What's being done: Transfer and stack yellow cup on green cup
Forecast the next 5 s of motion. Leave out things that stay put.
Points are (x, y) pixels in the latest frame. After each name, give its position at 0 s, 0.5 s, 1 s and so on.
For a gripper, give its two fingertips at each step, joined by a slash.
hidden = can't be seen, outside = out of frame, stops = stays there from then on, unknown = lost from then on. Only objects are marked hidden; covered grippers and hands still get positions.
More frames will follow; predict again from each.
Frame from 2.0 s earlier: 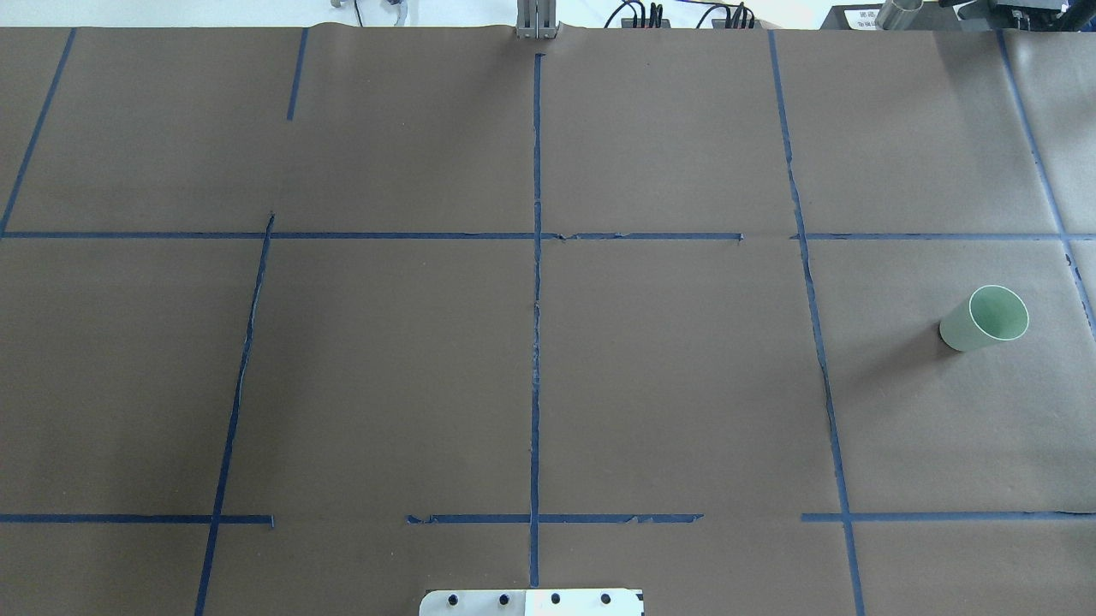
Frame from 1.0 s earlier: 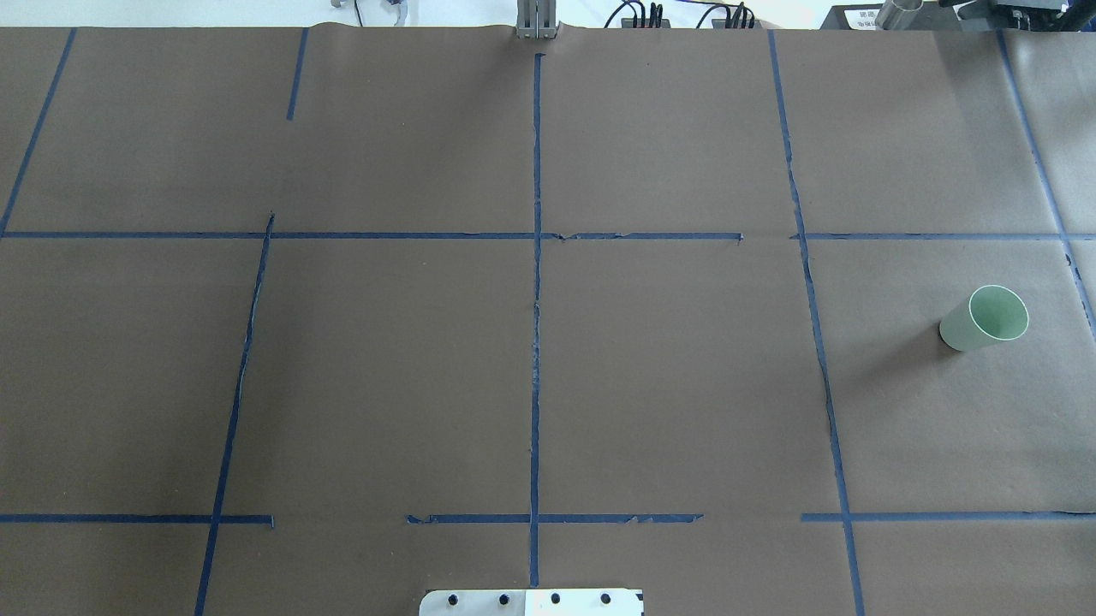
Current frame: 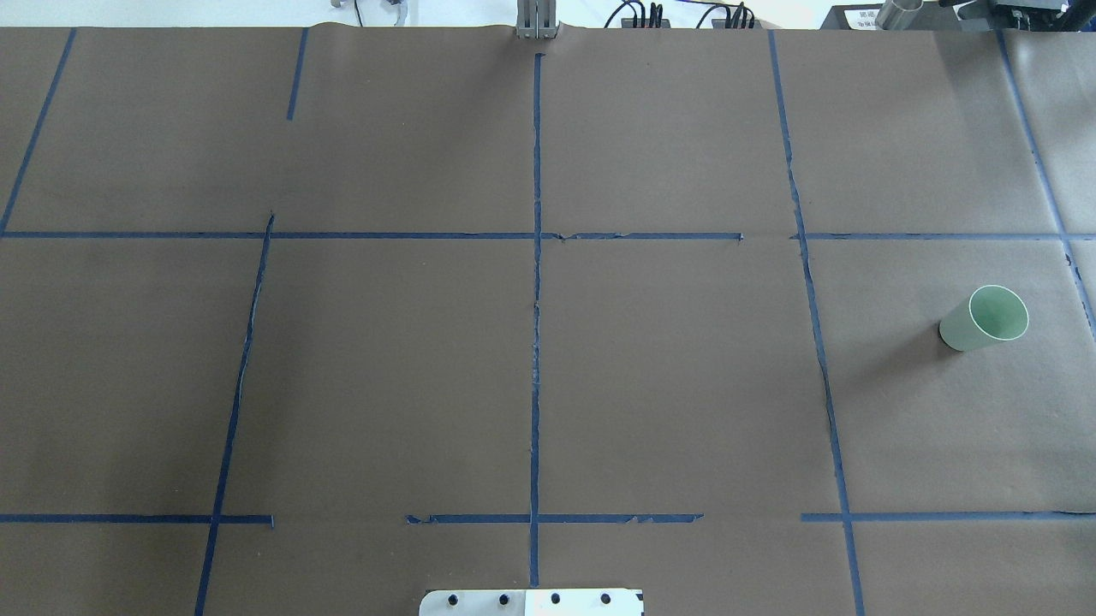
robot's left gripper: outside outside outside outside/(11, 378) outside outside outside outside outside outside outside

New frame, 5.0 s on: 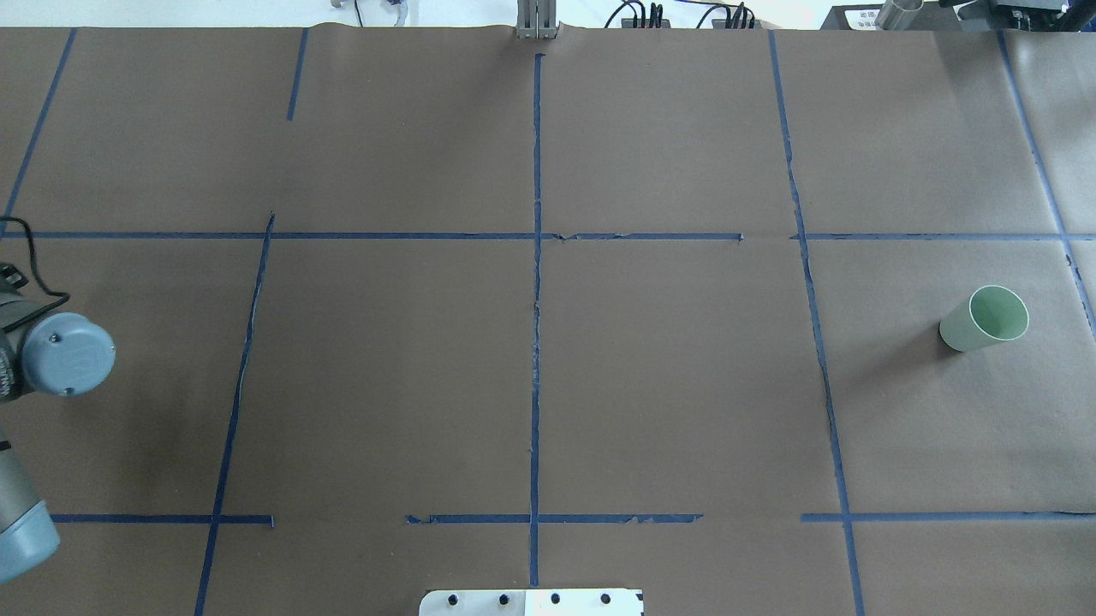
yellow cup: hidden (137, 173) (248, 174) (405, 209) (506, 276) (548, 324) (556, 346) (562, 356) (568, 361) (573, 364) (576, 364)
robot's left gripper: outside (50, 208)/(105, 185) (222, 174)/(279, 169) (402, 204)/(454, 219) (505, 265)/(543, 303) (548, 304)/(577, 353) (562, 327)/(592, 377) (569, 333)/(599, 383) (574, 337)/(604, 388) (580, 344)/(610, 395) (584, 343)/(615, 394)
robot's right gripper: outside outside (1027, 232)/(1087, 229) (848, 229)/(913, 235) (675, 239)/(744, 243) (619, 268)/(689, 269) (593, 300)/(663, 298) (578, 339)/(647, 332) (579, 363)/(644, 355) (587, 369)/(628, 363) (594, 372)/(616, 369)

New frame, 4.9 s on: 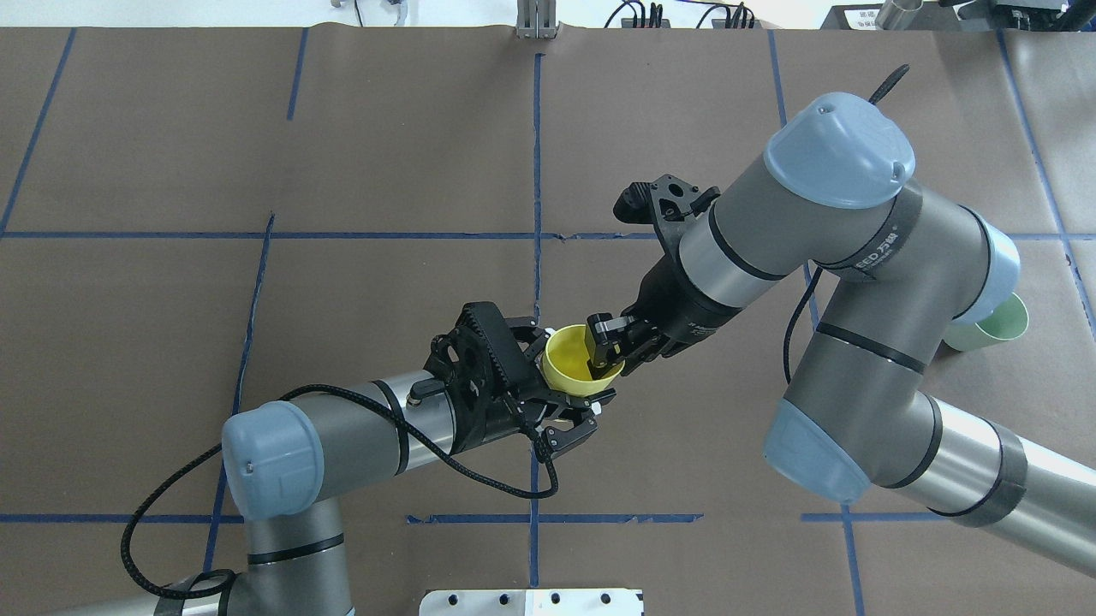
yellow cup: (575, 364) (577, 363) (592, 360) (635, 323) (796, 264) (966, 231) (1018, 267) (1019, 296) (997, 313) stops
robot's left gripper: (584, 343)/(614, 394) (583, 338)/(616, 388) (571, 325)/(617, 394) (571, 326)/(617, 395) (571, 327)/(617, 395) (568, 326)/(615, 393) (559, 321)/(609, 383) (558, 320)/(608, 382) (559, 323)/(609, 384) (535, 307)/(588, 358) (441, 237)/(498, 272)
robot's right gripper: (590, 371)/(621, 367) (601, 371)/(608, 370) (612, 372)/(617, 372) (641, 341)/(644, 341) (801, 256)/(804, 257) (1020, 253)/(1024, 254) (1070, 286)/(1074, 287) (1058, 297)/(1062, 298) (1044, 298)/(1066, 304) (1024, 277)/outside (1088, 239)/outside

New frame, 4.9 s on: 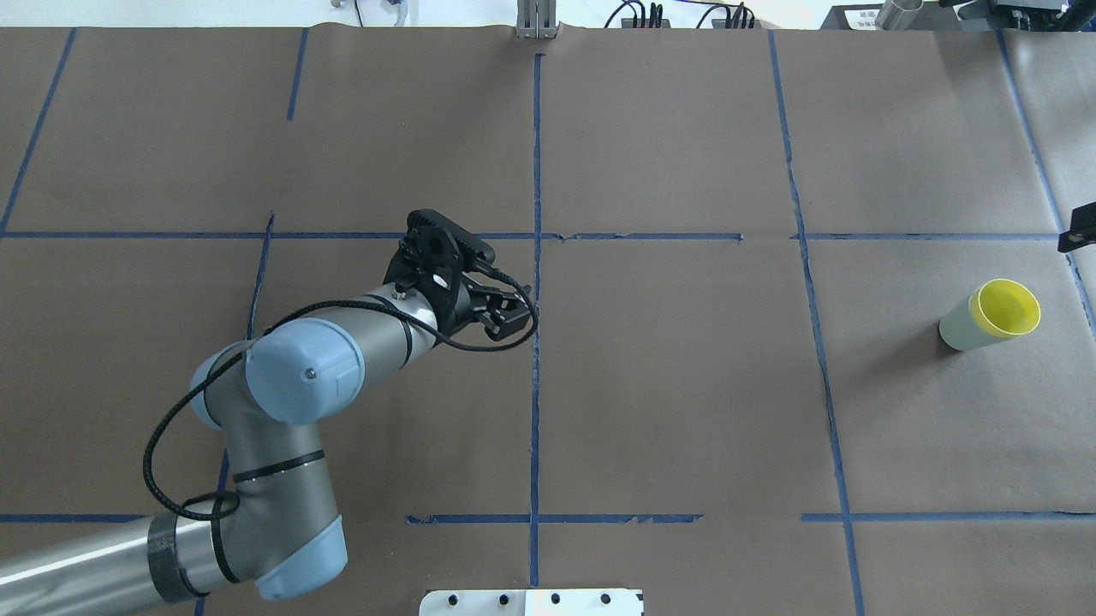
robot's left gripper: (471, 254)/(527, 292) (346, 200)/(402, 235) (207, 140)/(265, 183) (51, 128)/(115, 160) outside outside outside outside outside outside outside
robot's right gripper: (1063, 246)/outside outside outside outside outside outside outside outside outside outside outside

